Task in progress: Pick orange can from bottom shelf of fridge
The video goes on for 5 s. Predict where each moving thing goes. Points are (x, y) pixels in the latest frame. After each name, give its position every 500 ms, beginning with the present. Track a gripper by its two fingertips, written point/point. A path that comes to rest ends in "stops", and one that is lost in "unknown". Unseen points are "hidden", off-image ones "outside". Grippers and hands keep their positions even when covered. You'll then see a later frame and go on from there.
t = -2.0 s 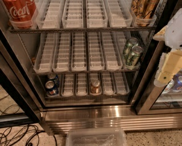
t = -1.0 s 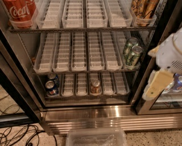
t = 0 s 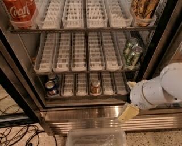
robot gripper: (118, 121)/(127, 83) (117, 119)/(127, 81) (115, 120)/(126, 83) (107, 122)/(122, 89) (100, 119)/(119, 92) (96, 115)/(116, 91) (95, 115)/(116, 91) (91, 109)/(113, 88) (87, 106)/(112, 88) (85, 105)/(111, 89) (85, 103)/(111, 89)

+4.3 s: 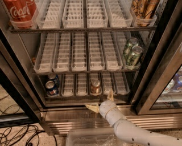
robot gripper: (85, 105)/(111, 90) (85, 104)/(111, 89) (85, 102)/(112, 89) (85, 100)/(111, 89) (86, 98)/(109, 88) (87, 96)/(106, 88) (87, 94)/(105, 87) (89, 91)/(103, 85) (88, 89)/(103, 84) stops

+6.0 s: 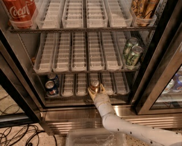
orange can: (95, 87) (95, 85) (94, 84) (95, 83) (96, 82) (94, 84) (93, 86) (92, 88) (91, 91) (89, 94) (88, 98)
robot gripper: (88, 88)/(101, 84) (88, 87)/(101, 82) (88, 85)/(101, 81) (88, 84)/(101, 79) (89, 84)/(102, 79) (87, 87)/(100, 81) (86, 89)/(99, 83) (85, 92)/(97, 84) (84, 95)/(96, 86) (83, 98)/(94, 88) (82, 103)/(93, 90)

